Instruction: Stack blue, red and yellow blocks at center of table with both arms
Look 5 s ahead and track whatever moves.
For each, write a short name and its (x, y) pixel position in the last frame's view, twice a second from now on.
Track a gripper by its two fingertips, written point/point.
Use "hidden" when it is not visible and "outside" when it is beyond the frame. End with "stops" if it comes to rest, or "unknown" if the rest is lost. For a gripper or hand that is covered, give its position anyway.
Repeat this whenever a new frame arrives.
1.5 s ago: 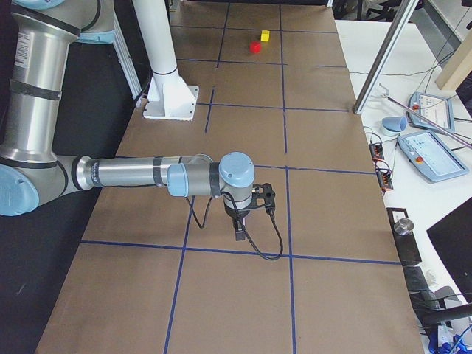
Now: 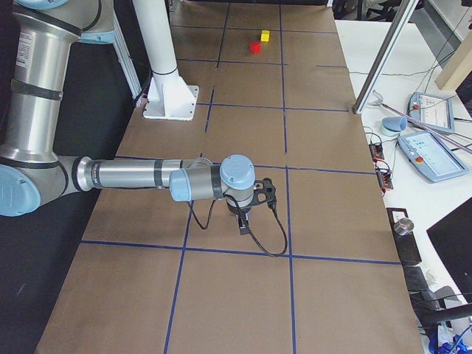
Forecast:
blue block: hidden hidden hidden (240, 208) (244, 190) (248, 171) (252, 152) (253, 116) (253, 103) stops
robot's right gripper: (238, 204)/(243, 229) (237, 196)/(243, 218) (237, 190)/(244, 210) (239, 195)/(247, 213) (238, 199)/(245, 217) (243, 196)/(248, 206) (253, 150)/(256, 159) (253, 105)/(252, 113) (256, 97)/(254, 104) stops

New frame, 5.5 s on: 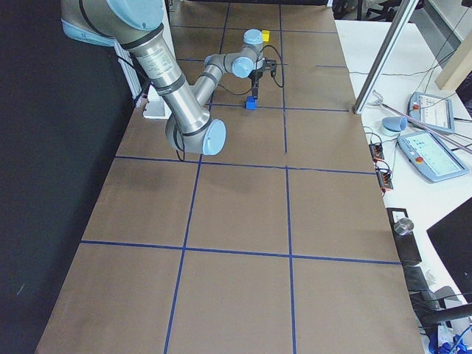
red block: hidden hidden hidden hidden hidden (260, 49) (257, 58) (252, 74) (250, 88) (251, 95) (251, 95)
robot's left gripper: outside/(255, 3) (259, 15)/(255, 21) (261, 35)/(252, 40) (260, 42)/(250, 46) (258, 44)/(249, 48) (258, 47)/(251, 50) (265, 54)/(262, 57) (262, 71)/(259, 75) (249, 83)/(248, 89) (253, 90)/(252, 96) (253, 91)/(252, 97)
robot's right gripper: (255, 87)/(255, 100) (255, 90)/(254, 105) (253, 92)/(253, 107) (253, 93)/(252, 108) (253, 94)/(252, 108) (253, 94)/(252, 108) (256, 98)/(255, 113) (260, 121)/(261, 138) (255, 151)/(258, 170) (253, 157)/(256, 176) (253, 157)/(257, 176)

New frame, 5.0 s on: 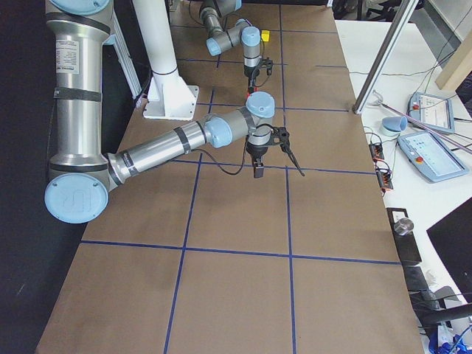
robot's left gripper: (253, 91)/(252, 97) (252, 92)/(252, 98) (252, 93)/(251, 99) (252, 86)/(251, 96) (259, 58)/(255, 66) (267, 28)/(262, 35) (271, 19)/(268, 25) (271, 25)/(270, 30) (267, 28)/(267, 34) (264, 33)/(264, 39) (264, 36)/(264, 41)

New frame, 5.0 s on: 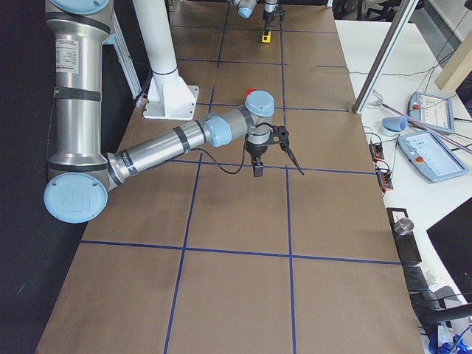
yellow block: (266, 37) (269, 42) (263, 59) (253, 81) (252, 84) stops
robot's left gripper: (265, 37)/(264, 41) (271, 39)/(270, 42) (258, 61)/(257, 66) (252, 79)/(251, 85) (252, 83)/(252, 89) (250, 85)/(250, 91) (249, 85)/(249, 91) (250, 86)/(250, 92) (251, 86)/(251, 92) (251, 82)/(250, 92) (254, 67)/(253, 76)

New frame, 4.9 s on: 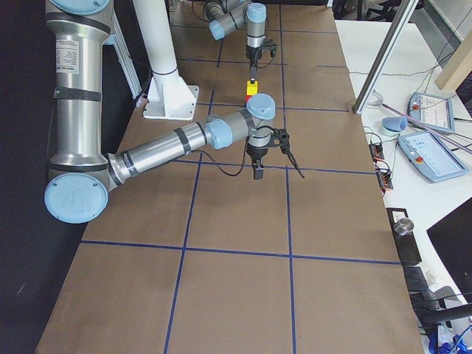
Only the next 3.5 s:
robot's left gripper: (253, 74)/(252, 83) (255, 46)/(253, 53) (259, 16)/(254, 23) outside outside stops
robot's right gripper: (253, 158)/(256, 178) (253, 161)/(258, 180) (256, 166)/(261, 187) (249, 179)/(254, 201) (235, 197)/(239, 221) (233, 200)/(236, 225) (235, 202)/(237, 227) (236, 206)/(238, 232)

